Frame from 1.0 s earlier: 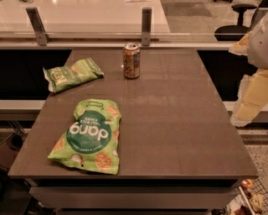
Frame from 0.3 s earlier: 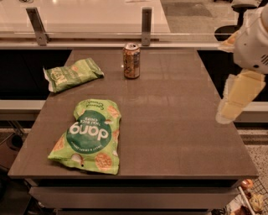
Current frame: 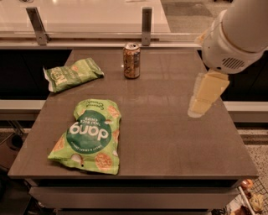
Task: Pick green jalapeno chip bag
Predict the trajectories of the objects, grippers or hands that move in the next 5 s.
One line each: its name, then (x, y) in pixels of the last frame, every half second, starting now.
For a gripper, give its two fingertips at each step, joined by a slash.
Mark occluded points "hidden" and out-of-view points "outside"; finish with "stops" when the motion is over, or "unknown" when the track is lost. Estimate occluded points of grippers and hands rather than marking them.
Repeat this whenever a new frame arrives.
robot gripper with tan fingers: (194, 115)/(196, 41) (172, 107)/(175, 36) (157, 100)/(162, 33) (154, 97)/(157, 30) (146, 85)/(146, 19) (132, 81)/(125, 20) (118, 76)/(104, 21) (105, 75)/(88, 23) (97, 79)/(83, 29) (89, 84)/(78, 36) (81, 88)/(72, 43)

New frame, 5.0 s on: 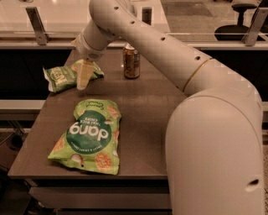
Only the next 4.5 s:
green jalapeno chip bag: (73, 75) (73, 75) (73, 76) (73, 76) (73, 78) (74, 77) (73, 74) (74, 71) (73, 65) (73, 54)
robot gripper with tan fingers: (81, 88)/(72, 43) (80, 89)/(72, 46) (79, 90)/(69, 52) (78, 92)/(66, 61) (76, 91)/(66, 70) (74, 87)/(68, 76) (72, 84)/(70, 78) (73, 81)/(70, 75) (71, 75)/(69, 69) (72, 64)/(69, 58)

